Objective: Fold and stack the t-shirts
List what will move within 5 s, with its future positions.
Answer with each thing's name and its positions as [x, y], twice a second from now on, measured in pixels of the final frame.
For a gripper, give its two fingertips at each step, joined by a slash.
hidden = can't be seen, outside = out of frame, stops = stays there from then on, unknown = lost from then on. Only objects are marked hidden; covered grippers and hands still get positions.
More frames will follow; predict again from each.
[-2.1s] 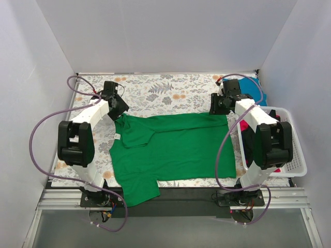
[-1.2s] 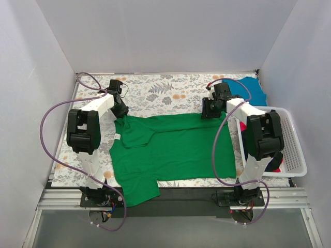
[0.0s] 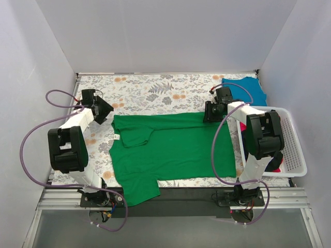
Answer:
green t-shirt: [168, 152] [168, 151] [162, 147] [153, 140] stops
robot's left gripper: [106, 118]/[112, 110] [123, 116]/[126, 114] [112, 118]/[113, 117] [106, 112]/[114, 103] [125, 118]/[138, 114] [126, 122]/[137, 123] [127, 122]/[137, 124] [127, 122]/[137, 125] [126, 124]/[135, 126] [120, 117]/[128, 118] [124, 115]/[132, 114]
robot's right gripper: [204, 121]/[209, 121] [208, 110]/[213, 110] [205, 110]/[210, 111] [204, 104]/[208, 105] [205, 111]/[210, 112] [205, 114]/[215, 116] [205, 116]/[216, 118] [206, 118]/[217, 119] [206, 118]/[219, 120] [206, 118]/[219, 120] [206, 120]/[219, 122]

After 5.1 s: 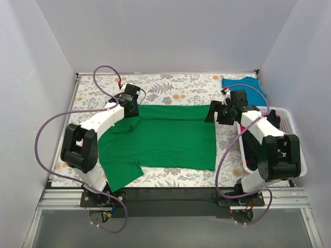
robot's left gripper: [127, 115]/[133, 114] [135, 130]/[137, 131] [133, 126]/[136, 127] [131, 123]/[135, 124] [130, 120]/[134, 121] [131, 121]/[132, 122] [138, 122]/[139, 122] [136, 131]/[146, 133] [112, 125]/[120, 119] [114, 131]/[119, 126] [111, 131]/[116, 127]
robot's right gripper: [206, 121]/[218, 122] [202, 122]/[213, 123] [202, 123]/[213, 125] [202, 124]/[212, 125] [201, 124]/[211, 126] [200, 125]/[210, 126] [200, 125]/[210, 126] [200, 123]/[210, 125] [199, 120]/[209, 121] stops

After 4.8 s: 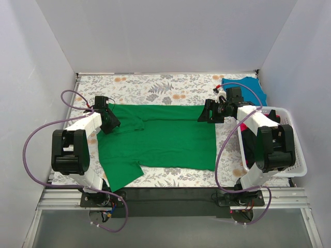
robot's left gripper: [112, 131]/[118, 126] [113, 131]/[115, 129] [113, 132]/[114, 131] [111, 135]/[113, 133] [106, 126]/[114, 120] [107, 129]/[115, 124] [107, 134]/[115, 129] [108, 136]/[115, 131] [110, 137]/[115, 134] [112, 136]/[114, 134] [113, 136]/[114, 136]
robot's right gripper: [198, 120]/[207, 121] [198, 120]/[207, 121] [198, 120]/[207, 121] [203, 119]/[213, 121] [207, 117]/[214, 119] [208, 118]/[214, 120] [209, 117]/[212, 118] [211, 116]/[211, 116] stops

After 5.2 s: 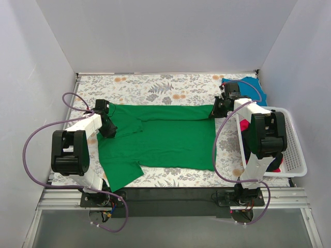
green t-shirt: [153, 141] [153, 141] [153, 141] [153, 141] [153, 141] [153, 141] [153, 141] [153, 139] [155, 132] stops
robot's left gripper: [113, 136]/[113, 136] [110, 130]/[110, 130] [109, 132]/[110, 131] [104, 134]/[113, 127] [103, 115]/[110, 107] [102, 109]/[111, 102] [105, 107]/[112, 102] [106, 105]/[107, 104] [104, 101]/[109, 97] [95, 92]/[105, 82] [117, 117]/[128, 108]
robot's right gripper: [210, 116]/[210, 116] [210, 118]/[210, 118] [210, 120]/[210, 120] [208, 120]/[213, 122] [208, 106]/[212, 107] [206, 110]/[209, 111] [206, 111]/[209, 112] [207, 109]/[210, 110] [206, 99]/[210, 100] [210, 96]/[215, 98] [208, 108]/[212, 111]

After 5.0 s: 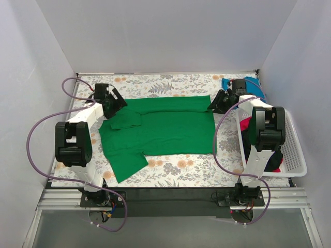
green t-shirt: [154, 130] [154, 130] [154, 130] [154, 130] [154, 130] [154, 130] [154, 124] [154, 121] stops
robot's left gripper: [115, 113]/[126, 105] [117, 118]/[127, 110] [117, 117]/[127, 110] [116, 120]/[126, 113] [115, 120]/[126, 112] [117, 112]/[125, 106] [118, 108]/[127, 102] [115, 100]/[127, 95] [137, 110]/[144, 110] [138, 115]/[142, 115] [140, 114]/[141, 114]
robot's right gripper: [208, 108]/[213, 111] [207, 108]/[210, 110] [208, 109]/[209, 110] [211, 108]/[211, 108] [213, 110]/[217, 111] [205, 103]/[208, 105] [202, 102]/[205, 104] [204, 92]/[211, 95] [210, 113]/[218, 115] [211, 125]/[220, 127] [212, 127]/[220, 129]

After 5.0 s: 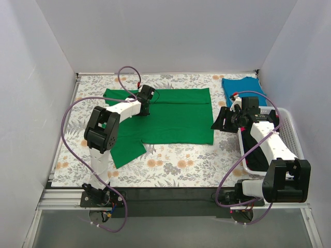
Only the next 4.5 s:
robot's left gripper: [140, 114]/[141, 114] [142, 113]/[144, 113] [137, 116]/[148, 114] [102, 139]/[110, 132] [101, 140]/[108, 135] [103, 141]/[107, 138] [104, 140]/[105, 139] [104, 141]/[105, 140] [104, 142]/[105, 141] [104, 143]/[105, 143]
robot's right gripper: [212, 127]/[220, 129] [212, 127]/[220, 129] [214, 132]/[223, 134] [212, 137]/[220, 138] [210, 140]/[217, 141] [209, 144]/[214, 144] [214, 144]/[214, 144] [211, 147]/[214, 147] [207, 140]/[212, 140] [209, 145]/[213, 145]

